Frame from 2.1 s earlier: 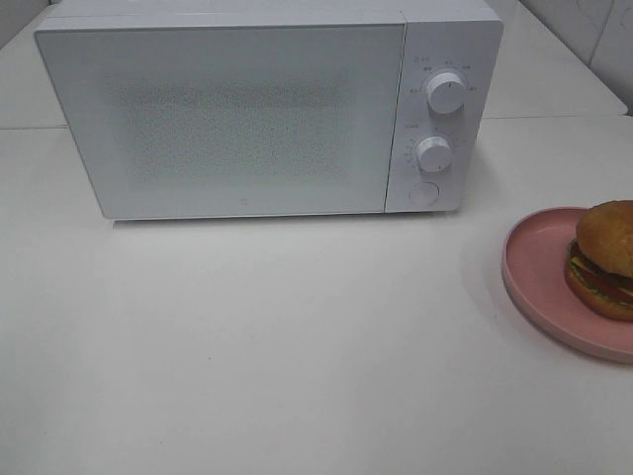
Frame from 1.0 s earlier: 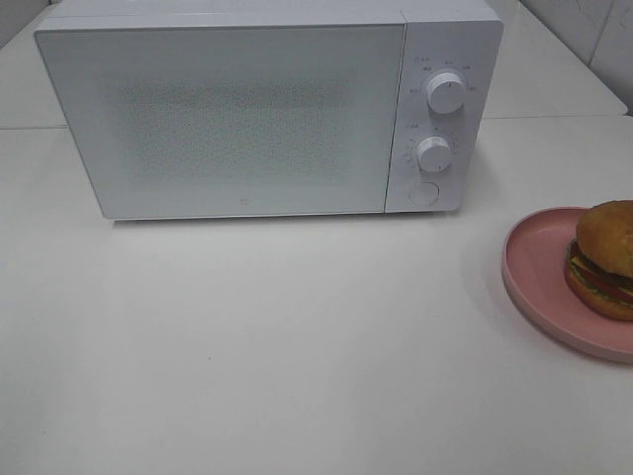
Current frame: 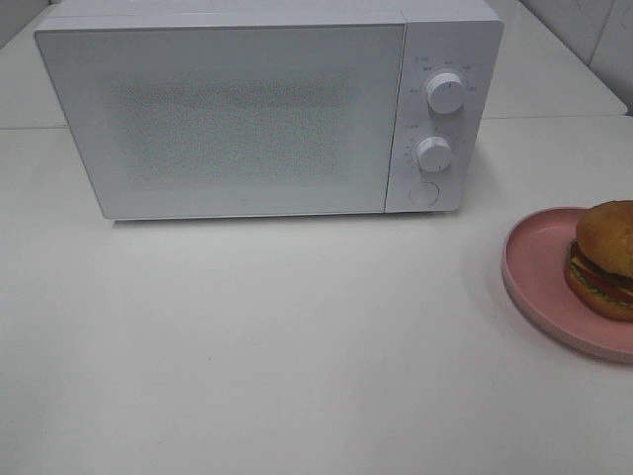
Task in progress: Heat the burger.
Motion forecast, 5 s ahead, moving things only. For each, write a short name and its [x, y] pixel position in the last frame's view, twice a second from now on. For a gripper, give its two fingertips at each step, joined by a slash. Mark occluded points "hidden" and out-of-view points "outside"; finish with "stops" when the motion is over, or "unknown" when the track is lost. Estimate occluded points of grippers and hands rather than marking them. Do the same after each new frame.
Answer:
right gripper: outside outside outside outside outside outside [506, 249]/[542, 243] [455, 254]/[492, 248] [423, 235]/[455, 233] [417, 222]/[443, 222] [415, 213]/[435, 216]

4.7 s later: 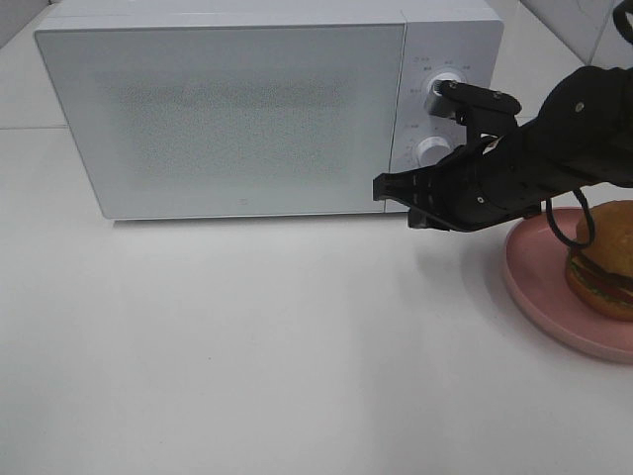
right gripper: [413, 224]/[437, 223] [416, 206]/[433, 211] [418, 190]/[430, 201] [416, 183]/[425, 194] [413, 187]/[421, 196] [418, 190]/[425, 199] [424, 192]/[430, 201] [423, 198]/[429, 205] [418, 195]/[425, 203] [414, 193]/[421, 200] [413, 191]/[420, 199]

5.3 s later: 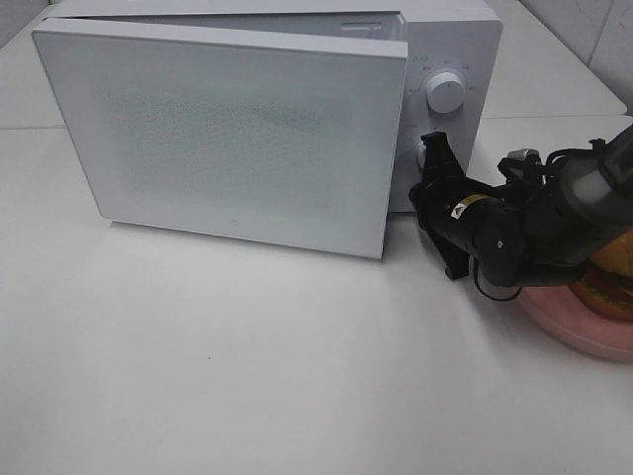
white microwave door: [229, 136] [188, 198] [142, 223] [136, 226] stops
right gripper: [413, 191]/[420, 199] [413, 191]/[420, 199] [395, 185]/[405, 196] [382, 204]/[397, 211] [400, 226]/[427, 229] [445, 251]/[489, 250] [465, 276]/[533, 259] [479, 312]/[552, 283] [486, 326]/[540, 302] [502, 325]/[529, 309] [513, 319]/[526, 310]

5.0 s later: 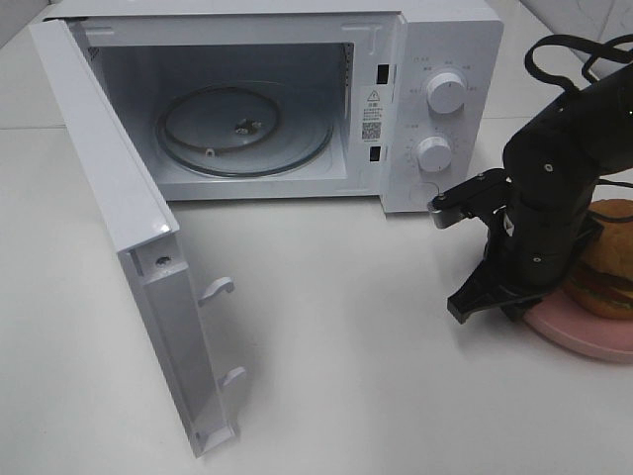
pink plate: [603, 283] [602, 271] [571, 278] [510, 293] [422, 277] [359, 267] [318, 245] [295, 231] [273, 216] [266, 213] [242, 178]
burger: [614, 259] [612, 248] [584, 252] [512, 256] [419, 239] [350, 229] [307, 207] [285, 191] [262, 176] [254, 175] [237, 142]
right gripper: [513, 319]/[526, 310] [520, 308]/[532, 299] [507, 330]/[519, 318] [487, 359]/[494, 343] [434, 358]/[440, 336] [408, 338]/[411, 318] [375, 315]/[379, 298] [355, 299]/[359, 281] [334, 283]/[339, 265] [328, 274]/[332, 257] [307, 232]/[311, 216]

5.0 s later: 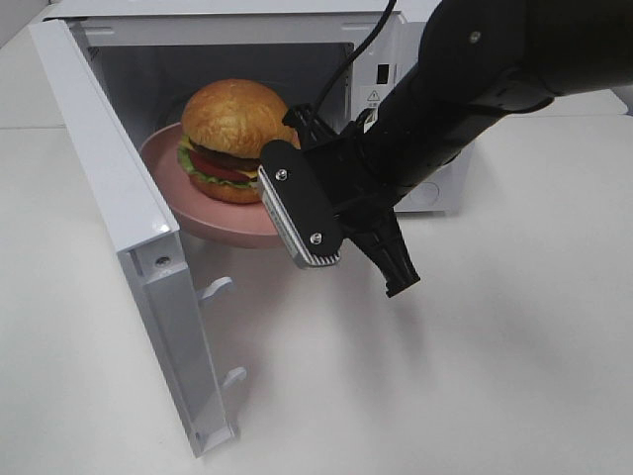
pink plate: [242, 178] [231, 163] [229, 146] [239, 133] [244, 131] [254, 134] stops
burger: [237, 142] [227, 129] [228, 115] [240, 104] [244, 101] [254, 103] stops
right gripper: [307, 232]/[311, 216] [278, 215]/[283, 200] [257, 197]/[262, 181] [250, 180]/[253, 165] [249, 178]/[255, 164] [257, 184]/[270, 170] [249, 178]/[273, 158] [266, 182]/[311, 149] [294, 148]/[352, 122] [396, 110]/[458, 87] [577, 92]/[631, 71]

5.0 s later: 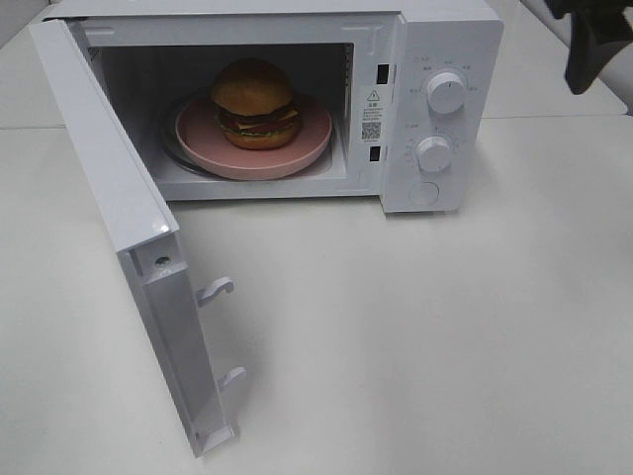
white microwave door: [136, 226] [136, 226] [136, 226] [136, 226] [136, 226] [136, 226] [136, 226] [137, 225] [139, 224] [151, 212] [201, 158]
left gripper: outside outside outside outside outside outside outside outside outside [86, 130]/[84, 146] [172, 105]/[170, 119]

